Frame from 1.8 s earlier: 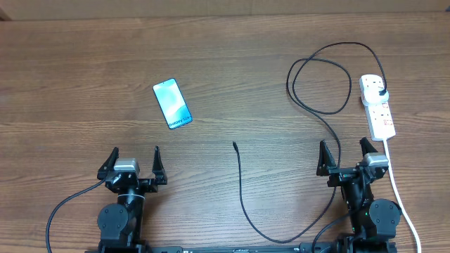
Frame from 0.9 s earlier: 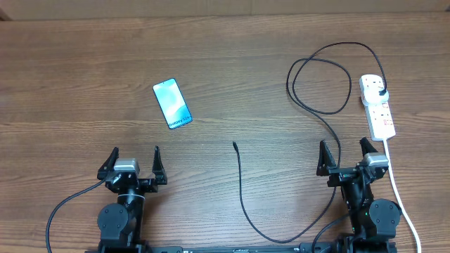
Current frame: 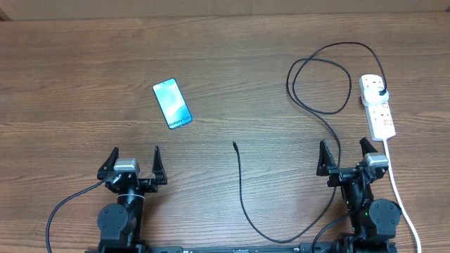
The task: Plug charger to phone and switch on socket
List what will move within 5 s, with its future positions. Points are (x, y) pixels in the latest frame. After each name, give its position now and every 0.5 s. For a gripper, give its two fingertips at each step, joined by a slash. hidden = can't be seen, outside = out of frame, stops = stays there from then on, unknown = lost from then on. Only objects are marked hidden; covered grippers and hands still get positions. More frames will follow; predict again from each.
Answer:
robot's left gripper: (118, 150)/(156, 148) (118, 150)/(156, 148) (118, 150)/(156, 148) (118, 150)/(156, 148) (118, 150)/(156, 148) (118, 150)/(156, 148) (120, 150)/(158, 149) (120, 150)/(158, 149) (119, 150)/(157, 149) (113, 133)/(153, 131) (110, 87)/(151, 81)

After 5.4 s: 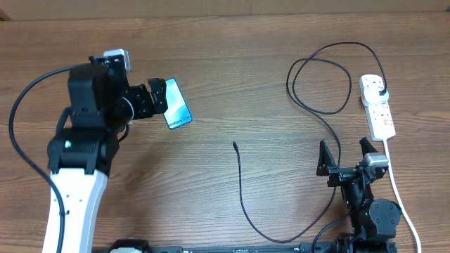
robot's left gripper: (125, 91)/(162, 85) (129, 78)/(165, 65) (149, 88)/(181, 76) (157, 101)/(186, 90) (158, 102)/(187, 90) (157, 104)/(186, 92) (158, 106)/(186, 95) stops

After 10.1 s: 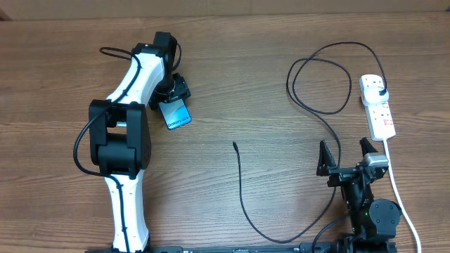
smartphone with blue screen: (172, 105) (171, 106) (177, 100) (193, 84) (214, 73) (228, 65) (229, 62) (227, 60) stops
robot's left gripper: (161, 108)/(182, 100) (161, 108)/(182, 100) (160, 102)/(181, 93) (174, 82)/(195, 71) (212, 77)/(225, 56) (227, 71)/(233, 44) (225, 67)/(229, 39) stops

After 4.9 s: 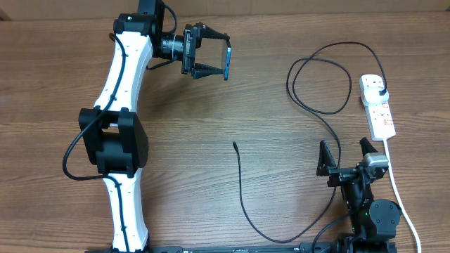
smartphone with blue screen: (227, 60) (217, 74) (208, 85) (210, 90) (211, 94) (212, 96) (212, 96) (215, 95) (221, 95) (241, 95) (250, 100)
robot's left gripper: (225, 67)/(228, 39) (223, 69)/(228, 42) (203, 99)/(217, 79) (203, 107)/(221, 89) (204, 107)/(221, 89) (205, 105)/(221, 86) (205, 104)/(221, 86) (205, 105)/(221, 85) (215, 105)/(227, 84) (233, 105)/(245, 84) (248, 111)/(261, 90)
robot's right gripper: (323, 142)/(360, 139) (323, 142)/(360, 139) (323, 142)/(360, 139) (323, 142)/(360, 139) (325, 140)/(363, 136) (335, 134)/(372, 133) (308, 101)/(336, 99) (281, 99)/(290, 103) (279, 94)/(289, 107) (250, 104)/(266, 117) (252, 101)/(270, 116)

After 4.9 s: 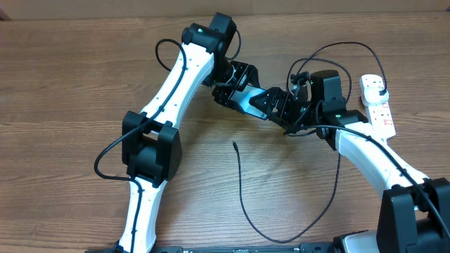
smartphone with blue screen: (249, 100) (255, 103) (257, 101) (259, 101) (261, 101) (263, 101) (264, 101) (265, 102) (265, 102) (267, 102) (269, 99)
robot's left gripper: (246, 110)/(258, 88) (252, 113)/(266, 92) (254, 111)/(267, 90) (254, 111)/(267, 90) (256, 110)/(268, 89) (257, 111)/(269, 89) (258, 110)/(271, 89) (259, 111)/(271, 90) (259, 111)/(271, 90) (261, 116)/(278, 86) (223, 96)/(238, 64)
robot's right gripper: (251, 102)/(269, 116) (256, 102)/(270, 113) (259, 105)/(267, 111) (259, 105)/(267, 111) (260, 105)/(267, 110) (261, 106)/(266, 110) (262, 106)/(266, 109) (264, 107)/(265, 108) (265, 108)/(265, 108) (265, 109)/(265, 109) (267, 101)/(267, 101)

